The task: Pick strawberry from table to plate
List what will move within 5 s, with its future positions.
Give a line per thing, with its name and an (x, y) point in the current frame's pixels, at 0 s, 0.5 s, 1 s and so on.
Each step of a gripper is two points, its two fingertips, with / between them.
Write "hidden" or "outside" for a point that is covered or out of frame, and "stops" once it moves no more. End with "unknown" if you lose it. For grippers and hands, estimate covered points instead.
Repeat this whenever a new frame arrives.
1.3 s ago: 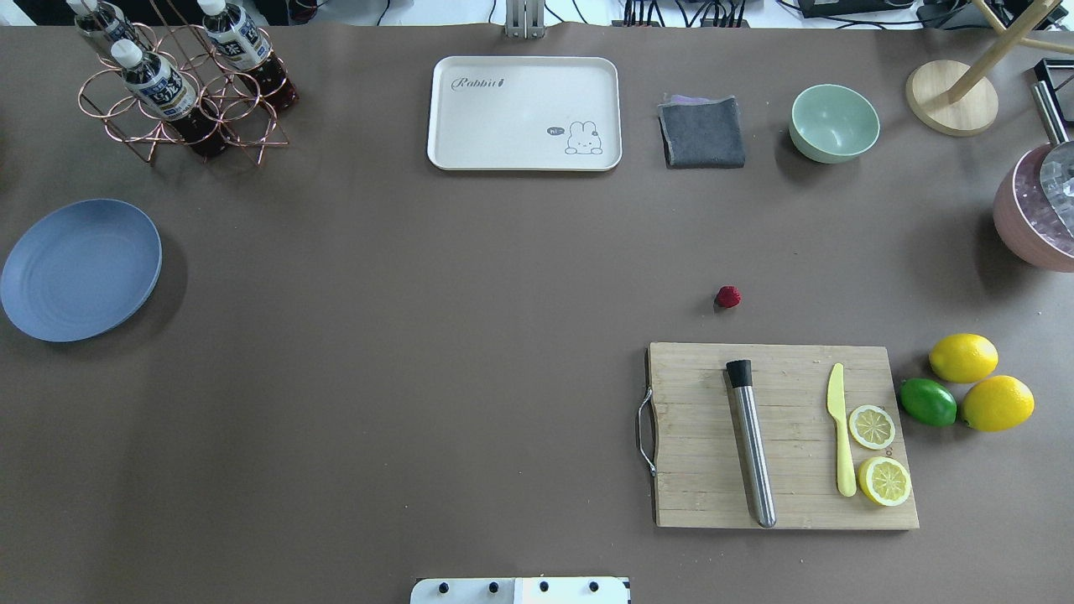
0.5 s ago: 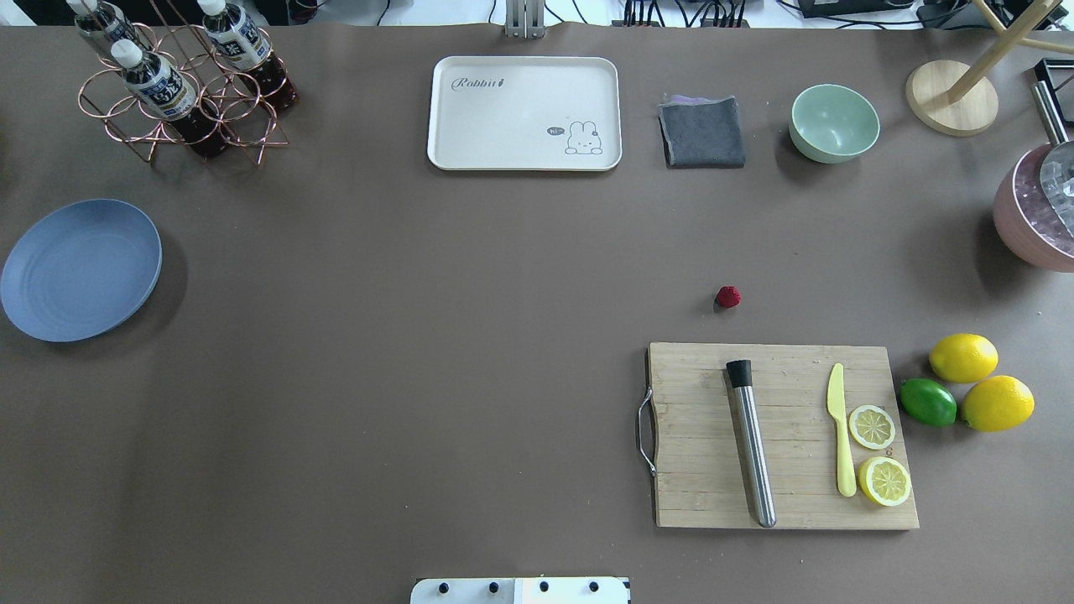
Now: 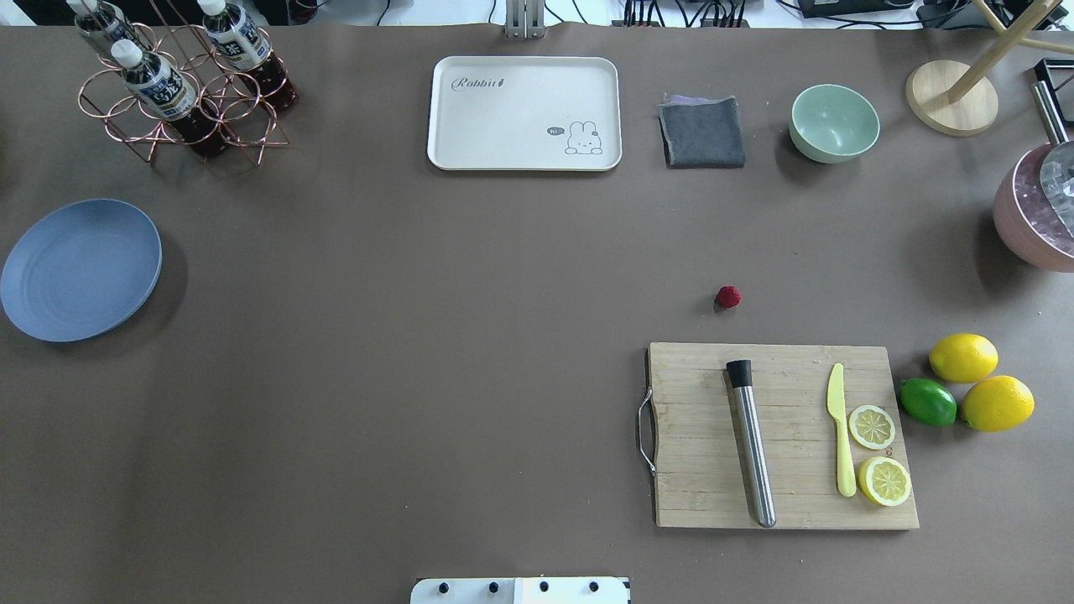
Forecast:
blue plate: (81, 270) (81, 270) (81, 270) (81, 270) (81, 270) (81, 270) (81, 270) (81, 270) (81, 270) (90, 270) (107, 260)
robot's left gripper: outside outside outside outside outside outside/(10, 229) outside/(25, 250) (0, 263)/(27, 269) (12, 273)/(30, 277) (24, 276)/(31, 277) (45, 260)/(46, 260)
robot's right gripper: outside outside outside outside outside (984, 181)/(1047, 165) (959, 187)/(1021, 171) stops

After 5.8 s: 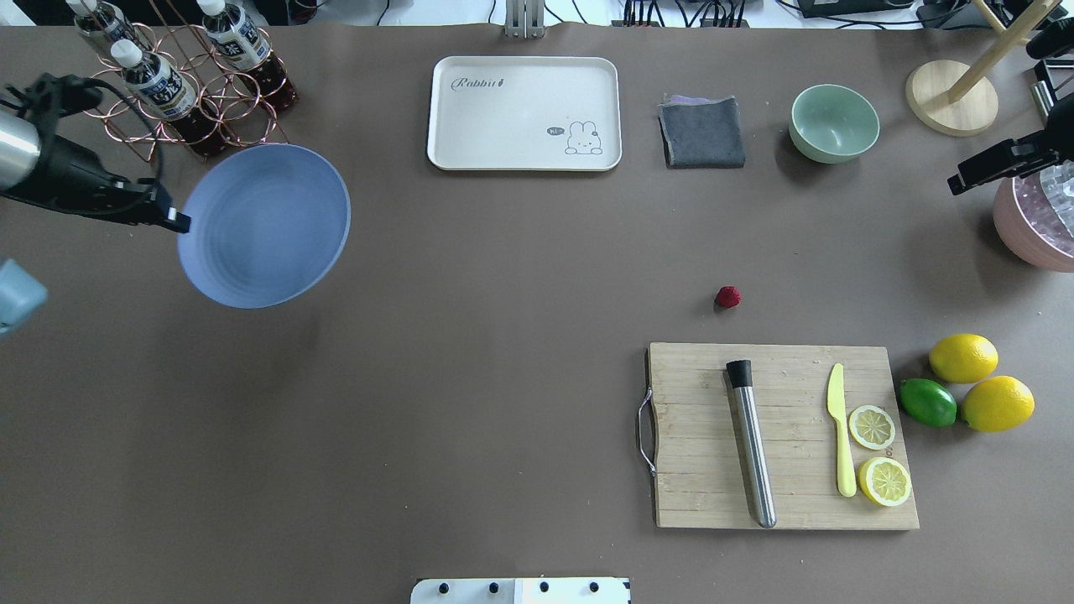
blue plate: (263, 225) (439, 245) (498, 282) (510, 295) stops
red strawberry: (727, 297) (727, 297) (727, 297) (727, 297) (727, 297) (727, 297) (727, 297) (727, 297) (727, 297) (720, 294) (679, 280)
robot's left gripper: (189, 245)/(190, 245) (361, 267)/(363, 267) (421, 304)/(423, 304) (431, 320)/(433, 320) (378, 296)/(420, 292) (188, 238)/(245, 239) outside/(23, 205) outside outside outside outside
robot's right gripper: (955, 186)/(1017, 170) (943, 192)/(1005, 176) (915, 195)/(977, 183) (910, 199)/(972, 187) (879, 201)/(942, 193) (772, 231)/(835, 228) (714, 277)/(775, 275) (705, 293)/(760, 290) (702, 298)/(751, 295) (709, 299)/(730, 298) (668, 282)/(689, 281)

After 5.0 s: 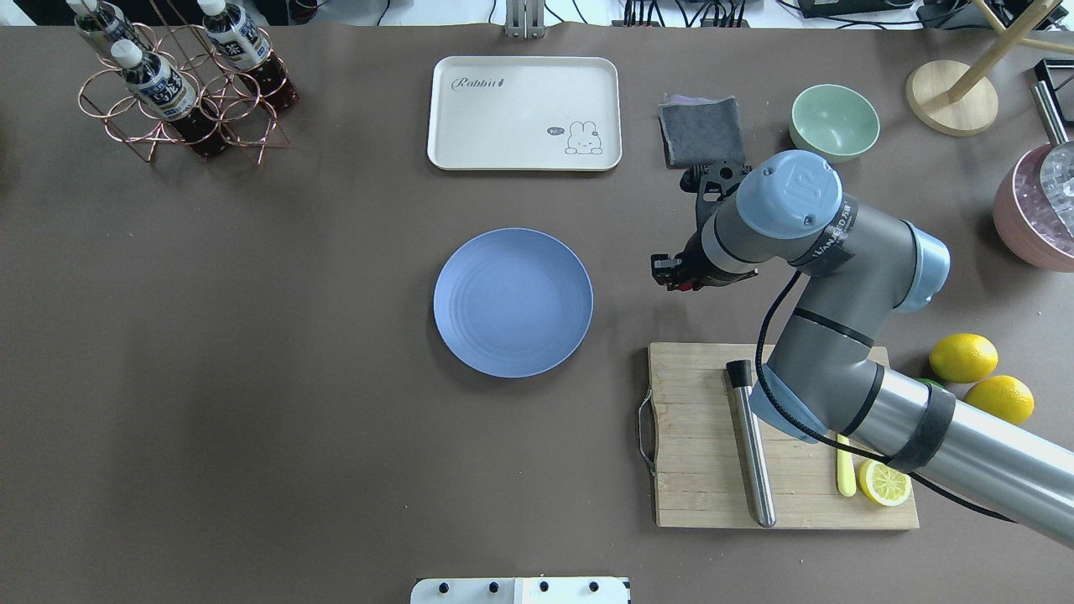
red strawberry: (685, 280) (633, 280) (570, 292) hidden hidden hidden hidden (512, 304) stops
robot's right gripper: (672, 283)/(693, 283) (620, 282)/(641, 282) (545, 294)/(567, 296) (516, 306)/(537, 308) (502, 309)/(523, 311) (504, 308)/(525, 310) (499, 300)/(533, 303) (547, 222)/(609, 223) (751, 148)/(812, 140) (1007, 138)/(1067, 120) outside

